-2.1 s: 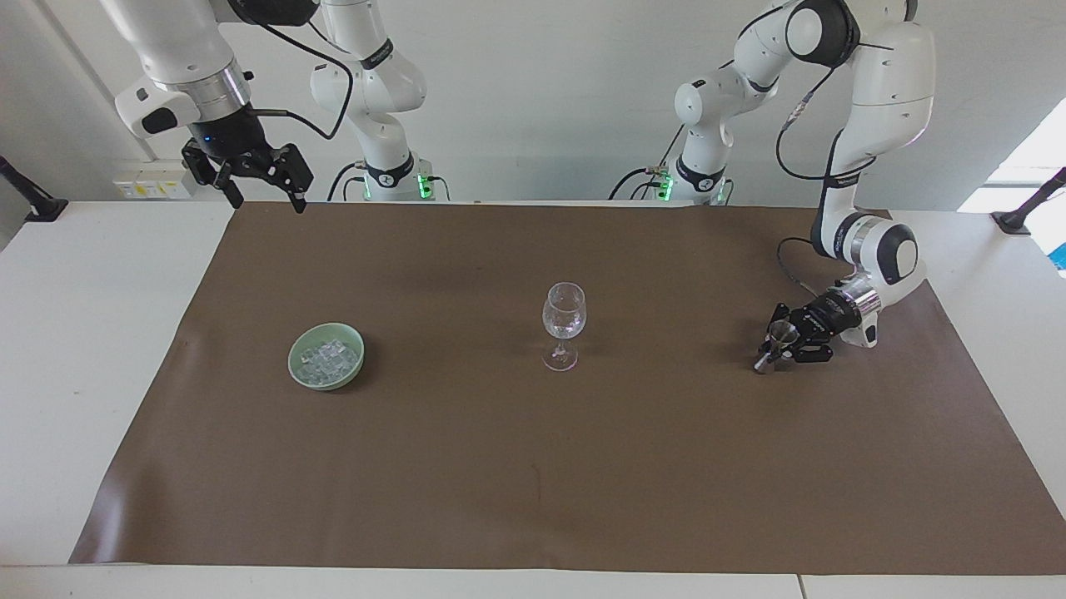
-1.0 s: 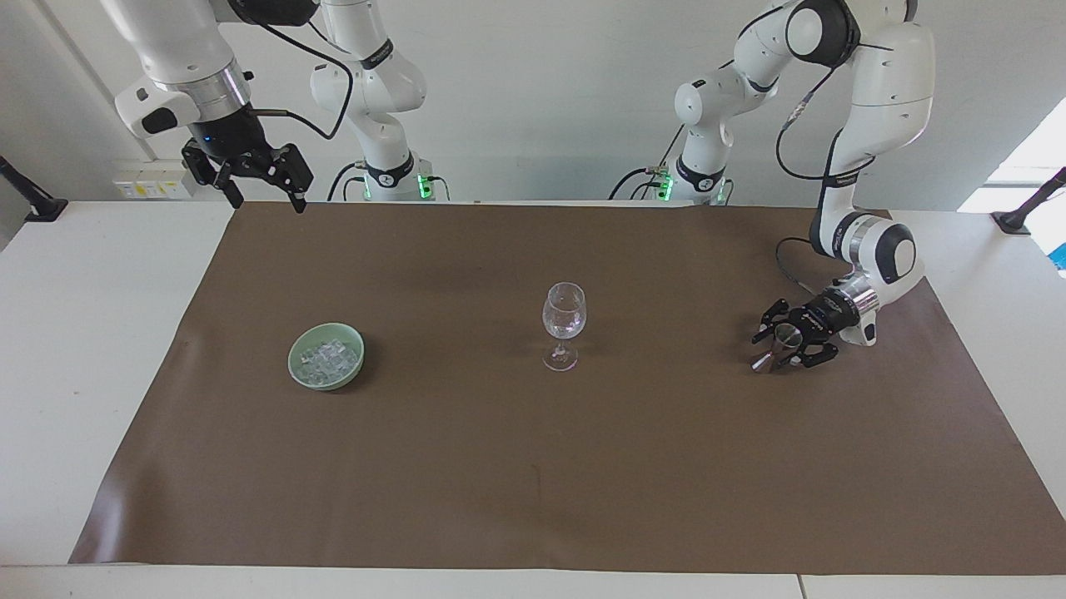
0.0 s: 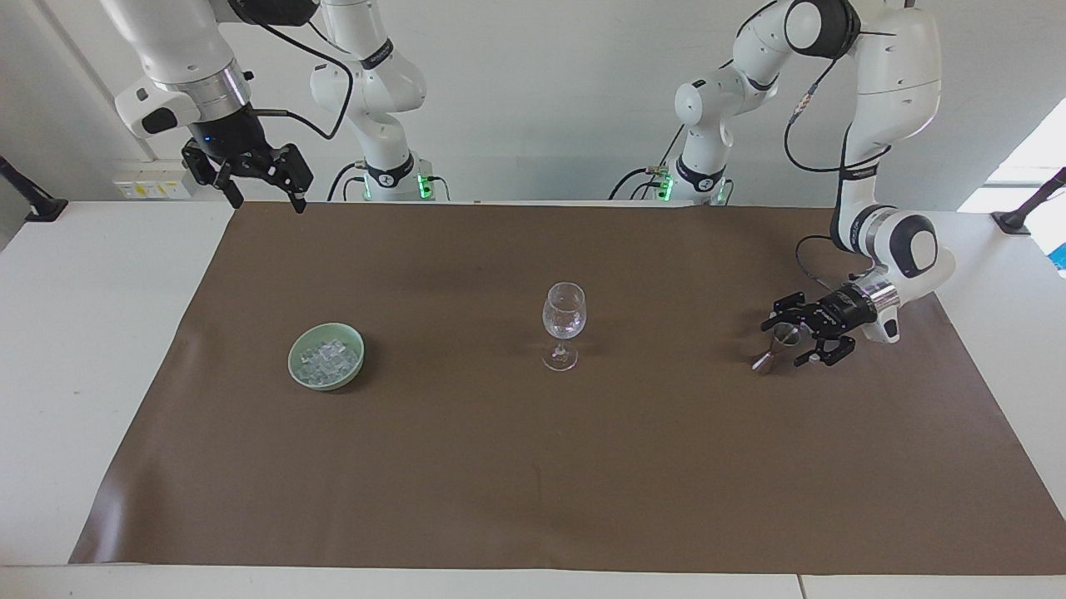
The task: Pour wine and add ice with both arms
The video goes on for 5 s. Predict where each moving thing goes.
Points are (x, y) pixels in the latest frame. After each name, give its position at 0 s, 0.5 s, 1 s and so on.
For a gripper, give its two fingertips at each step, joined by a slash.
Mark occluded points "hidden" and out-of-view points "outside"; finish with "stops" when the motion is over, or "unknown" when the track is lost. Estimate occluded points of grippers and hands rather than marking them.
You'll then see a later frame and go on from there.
clear ice cube: (328, 349) (328, 349) (328, 349) (328, 349) (328, 349) (328, 349) (328, 349) (328, 349) (327, 349) (320, 339) (346, 319)
robot's left gripper: (798, 363)/(766, 331) (813, 357)/(783, 327) (828, 352)/(802, 323) (828, 337)/(816, 312) (805, 302)/(818, 285) (803, 280)/(837, 270) (787, 253)/(839, 246) (794, 229)/(851, 226) (802, 217)/(857, 214) (825, 211)/(881, 211) (823, 211)/(879, 210)
robot's right gripper: (240, 204)/(299, 208) (241, 209)/(299, 213) (253, 233)/(309, 236) (268, 267)/(324, 262) (287, 320)/(339, 311) (299, 351)/(348, 337) (311, 354)/(344, 344) (317, 357)/(341, 350) (322, 356)/(336, 352) (311, 346)/(325, 342) (340, 324)/(356, 322)

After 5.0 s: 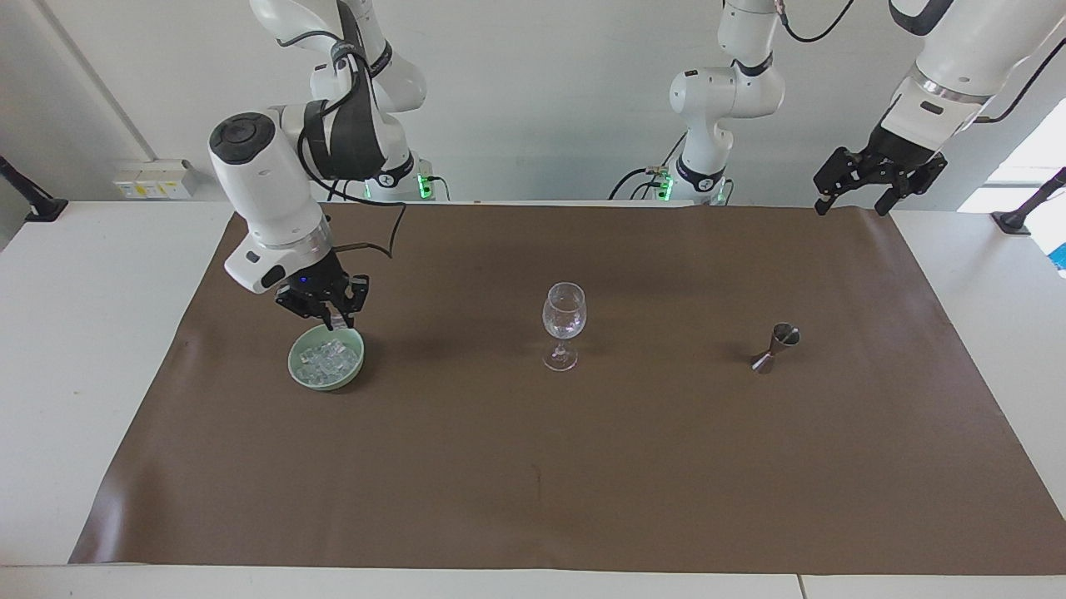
clear ice cube: (338, 321) (421, 300) (497, 290) (548, 284) (570, 287) (569, 289) (568, 291) (565, 317) stops
robot's right gripper: (334, 326)/(350, 324) (412, 304)/(428, 304) (500, 294)/(516, 293) (548, 289)/(563, 289) (568, 293)/(583, 292) (564, 294)/(579, 294) (563, 295)/(578, 295) (557, 295)/(582, 294) (546, 293)/(586, 292) (446, 292)/(502, 296) (366, 261)/(424, 269)

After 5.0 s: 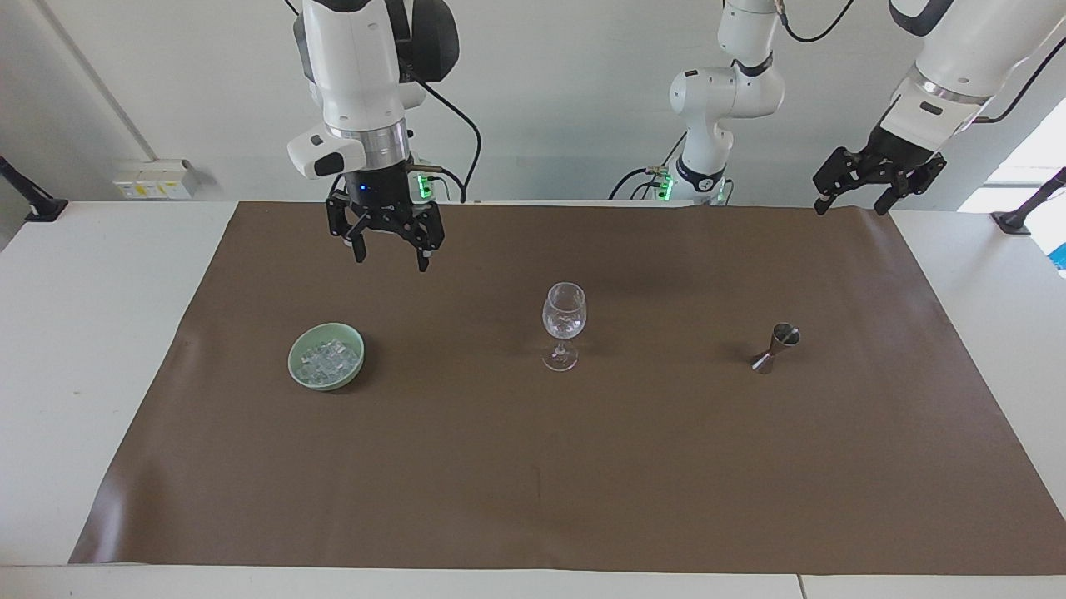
robot's right gripper: (364, 259)/(422, 267) (328, 239)/(386, 249) (304, 249)/(362, 255) (270, 245)/(330, 251) (267, 247)/(327, 253) (251, 234)/(311, 240) (235, 216)/(294, 225) (227, 213)/(285, 223) (227, 200)/(285, 210) (234, 210)/(290, 220) (229, 211)/(285, 221)

